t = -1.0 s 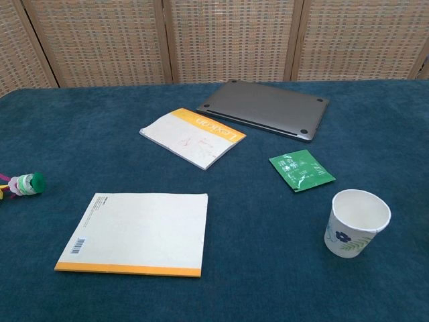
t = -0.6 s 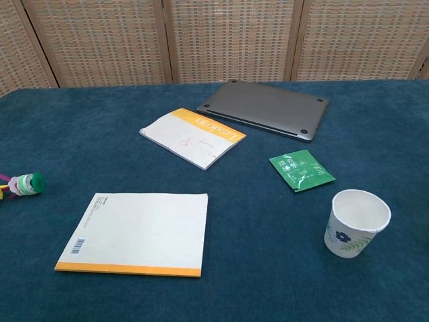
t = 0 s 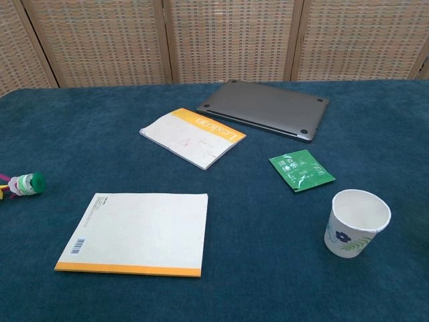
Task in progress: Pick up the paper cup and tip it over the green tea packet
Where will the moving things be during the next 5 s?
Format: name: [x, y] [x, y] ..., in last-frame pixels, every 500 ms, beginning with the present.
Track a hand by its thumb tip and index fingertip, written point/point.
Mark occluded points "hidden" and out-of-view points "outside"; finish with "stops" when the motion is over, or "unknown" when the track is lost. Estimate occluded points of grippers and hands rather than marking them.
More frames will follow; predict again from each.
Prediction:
white floral paper cup: [355, 223] [355, 223] [355, 223] [355, 223] [355, 223] [359, 223] [330, 181] [308, 174] [306, 173] [323, 176] [328, 182]
robot hand: outside [428, 213]/[391, 125] [397, 240]/[343, 154] [383, 248]/[334, 170] [378, 250]/[337, 187] [370, 242]/[347, 198] [340, 197]/[324, 154] [316, 187]/[307, 149] [315, 186]/[308, 150] [339, 188]/[328, 146] [326, 193]/[313, 150]

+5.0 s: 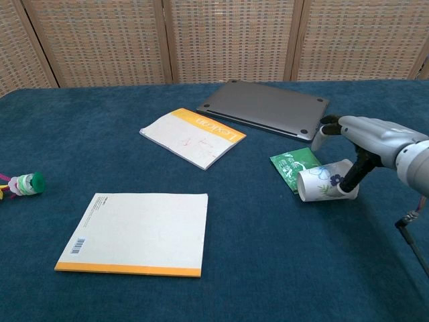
white floral paper cup: [328, 182] [323, 184] [323, 187] [323, 188] [322, 187] [310, 172] [304, 162] [318, 157] [331, 161] [345, 167] [356, 169]
robot hand: [326, 193]/[313, 150] [316, 201]/[304, 161] [309, 203]/[297, 163] [303, 204]/[293, 169] [301, 200]/[294, 168] [287, 179]/[285, 148] [283, 161]/[288, 131] [300, 152]/[307, 125] [313, 155]/[322, 131] [329, 158]/[339, 135] [349, 160]/[359, 136]

